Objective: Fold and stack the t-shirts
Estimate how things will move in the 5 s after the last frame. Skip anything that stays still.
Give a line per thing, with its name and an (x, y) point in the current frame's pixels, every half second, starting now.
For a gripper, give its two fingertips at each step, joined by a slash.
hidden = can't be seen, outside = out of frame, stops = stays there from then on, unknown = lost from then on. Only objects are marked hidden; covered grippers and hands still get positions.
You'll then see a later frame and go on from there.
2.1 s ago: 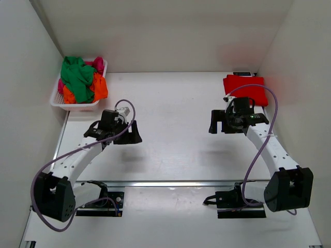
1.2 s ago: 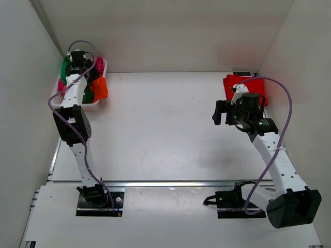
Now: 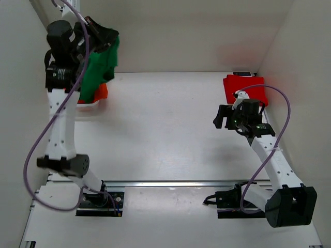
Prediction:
green t-shirt: (97, 70) (136, 98) (150, 118) (149, 115) (151, 116) (159, 117) (163, 119) (164, 119) stops
robot's left gripper: (119, 27)/(119, 27) (137, 44)/(137, 44) (143, 58)/(143, 58) (144, 64)/(144, 64) (142, 67)/(142, 67) (138, 87)/(147, 83) (139, 140)/(148, 140) (139, 155)/(149, 153) (143, 144)/(143, 144) (124, 115)/(132, 117) (118, 148)/(124, 147)
robot's right gripper: (214, 121)/(228, 121) (186, 125)/(191, 122) (160, 146)/(165, 139) (160, 155)/(167, 148) (169, 156)/(169, 156) (208, 118)/(208, 118) (206, 122)/(206, 122) (205, 122)/(205, 122) (208, 122)/(208, 122) (213, 124)/(213, 124) (212, 125)/(212, 125)

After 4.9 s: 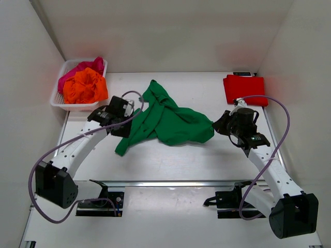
green t-shirt: (165, 120) (165, 120) (165, 120) (165, 120) (166, 117) (173, 99) (184, 103) (188, 113) (186, 116) (185, 109) (182, 128)
robot's left gripper: (122, 134)/(130, 135) (121, 160)/(127, 158) (115, 157)/(122, 154) (118, 154)/(124, 151) (121, 146)/(121, 146) (87, 43)/(87, 43) (80, 48)/(80, 48) (115, 98)/(115, 98) (117, 89)/(117, 89) (79, 65)/(79, 65) (99, 84)/(99, 84)
robot's right gripper: (212, 125)/(212, 125) (211, 126)/(211, 126) (211, 125)/(211, 125) (210, 125)/(210, 125) (214, 125)/(214, 125) (251, 68)/(251, 68) (295, 44)/(295, 44) (249, 74)/(249, 74) (242, 88)/(242, 88) (294, 64)/(294, 64) (261, 74)/(261, 74)

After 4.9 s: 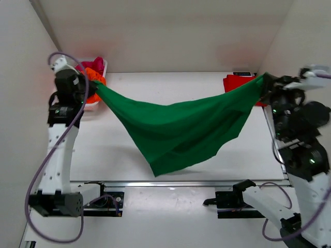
green t-shirt: (180, 126) (186, 134) (186, 137) (186, 139) (186, 139) (186, 139) (187, 129) (186, 75) (185, 103) (184, 111) (177, 78)
robot's left gripper: (96, 81)/(96, 81) (117, 98)/(120, 96) (161, 149)/(166, 148) (166, 156)/(172, 156) (165, 157)/(171, 156) (169, 155)/(173, 154) (167, 136)/(167, 136) (90, 35)/(90, 35) (97, 47)/(97, 47) (109, 65)/(109, 65) (102, 42)/(102, 42)
robot's right gripper: (263, 73)/(263, 73) (240, 105)/(240, 105) (233, 111)/(233, 111) (230, 116)/(230, 116) (231, 115)/(231, 115) (230, 115)/(230, 115) (235, 111)/(235, 111) (277, 42)/(277, 42) (281, 50)/(281, 50) (242, 52)/(242, 52) (240, 29)/(240, 29)

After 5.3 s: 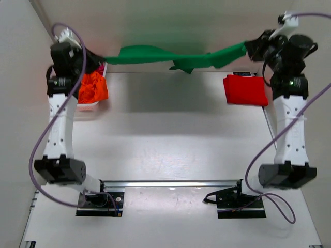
green t-shirt: (173, 57) (169, 98) (166, 133) (165, 131) (163, 129) (163, 128) stops
robot's left gripper: (104, 57)/(104, 57) (119, 133)/(119, 133) (118, 154)/(118, 154) (115, 153)/(115, 153) (111, 152)/(111, 152) (109, 153)/(109, 153) (108, 151)/(108, 151) (106, 152)/(107, 151) (102, 149)/(106, 144) (111, 130)/(118, 126) (114, 121)/(120, 118)
robot's right gripper: (245, 44)/(245, 44) (216, 127)/(216, 127) (214, 151)/(214, 151) (210, 133)/(210, 133) (208, 126)/(208, 126) (204, 119)/(204, 119) (202, 117)/(202, 117) (200, 113)/(200, 113) (201, 110)/(209, 110) (196, 103)/(203, 102) (193, 104)/(200, 103)

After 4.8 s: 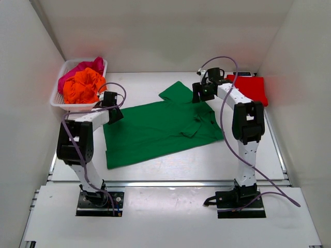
green t-shirt: (161, 127) (163, 124) (165, 121) (167, 124) (167, 125) (167, 125) (167, 126) (168, 130) (169, 136) stops
robot's left gripper: (113, 121)/(120, 118) (117, 114)/(123, 111) (120, 110)/(126, 107) (120, 121)/(127, 118) (116, 105)/(123, 102) (117, 139)/(125, 136) (119, 148)/(127, 146) (119, 156)/(127, 155) (115, 154)/(123, 151) (110, 125)/(117, 122) (108, 112)/(115, 110)
robot's right gripper: (193, 103)/(200, 101) (196, 107)/(203, 106) (202, 108)/(209, 109) (206, 112)/(213, 113) (208, 111)/(217, 112) (206, 126)/(212, 126) (207, 145)/(212, 145) (210, 155)/(215, 155) (212, 157)/(217, 158) (208, 116)/(213, 117) (204, 99)/(209, 99)

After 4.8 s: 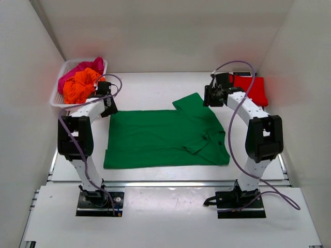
green t-shirt: (169, 136) (169, 136) (169, 136) (169, 136) (168, 136) (167, 140) (168, 144) stops
robot's left gripper: (107, 115)/(114, 113) (110, 111)/(115, 109) (114, 111)/(114, 111) (115, 112)/(115, 112) (111, 105)/(111, 105) (111, 125)/(111, 125) (107, 131)/(107, 131) (107, 137)/(107, 137) (108, 139)/(108, 139) (107, 140)/(107, 140) (107, 143)/(109, 143)
robot's right gripper: (205, 105)/(210, 105) (202, 95)/(210, 96) (192, 95)/(201, 95) (193, 96)/(193, 96) (201, 89)/(201, 89) (205, 115)/(205, 115) (213, 122)/(213, 122) (214, 135)/(214, 135) (213, 146)/(213, 146) (213, 148)/(213, 148) (211, 154)/(211, 154)

